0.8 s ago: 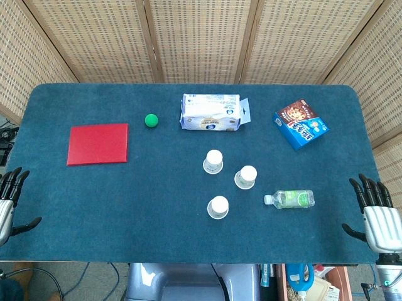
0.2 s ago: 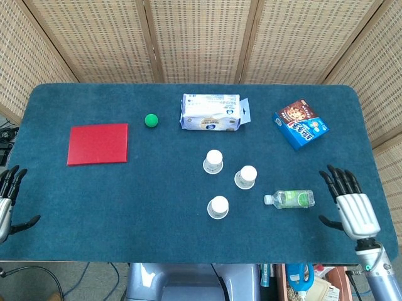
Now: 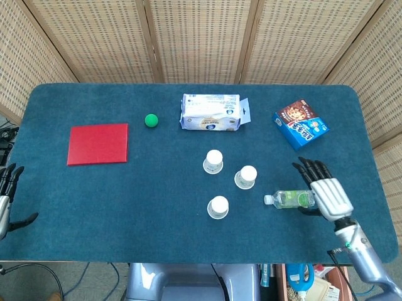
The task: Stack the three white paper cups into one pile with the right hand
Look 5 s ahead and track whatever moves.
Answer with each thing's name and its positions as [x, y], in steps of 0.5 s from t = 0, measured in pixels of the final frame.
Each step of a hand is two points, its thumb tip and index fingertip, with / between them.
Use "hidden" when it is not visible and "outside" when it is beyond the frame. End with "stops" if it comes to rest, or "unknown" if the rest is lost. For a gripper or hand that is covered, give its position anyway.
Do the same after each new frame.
white paper cup: [246, 177] [246, 177] [246, 178] [241, 178] [227, 167] [210, 154] [211, 154] [213, 159] stops
left robot hand: [38, 213]/[24, 167] [39, 211]/[25, 164] [38, 209]/[24, 162] [37, 208]/[23, 162] [37, 207]/[22, 161] [36, 205]/[20, 160] [34, 204]/[17, 158] [34, 205]/[18, 159] [37, 205]/[22, 160] stops
right robot hand: [298, 208]/[293, 164] [266, 197]/[258, 158] [250, 190]/[243, 162] [243, 187]/[239, 164] [227, 176]/[224, 154] [210, 164]/[208, 141] [211, 163]/[208, 140] [214, 174]/[203, 134] [222, 207]/[201, 172] [226, 220]/[207, 195] [223, 212]/[210, 191]

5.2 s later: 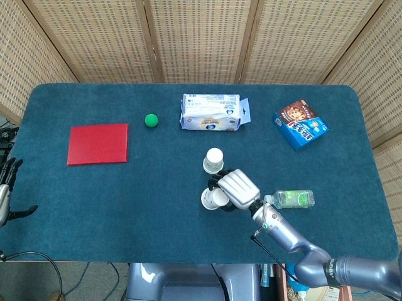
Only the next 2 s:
white paper cup: [215, 198] [221, 158] [220, 153] [220, 153] [217, 156]
right robot hand: [221, 208]/[210, 187] [225, 168]/[221, 145] [223, 163]/[219, 140] [223, 163]/[219, 140] [218, 165]/[210, 125]

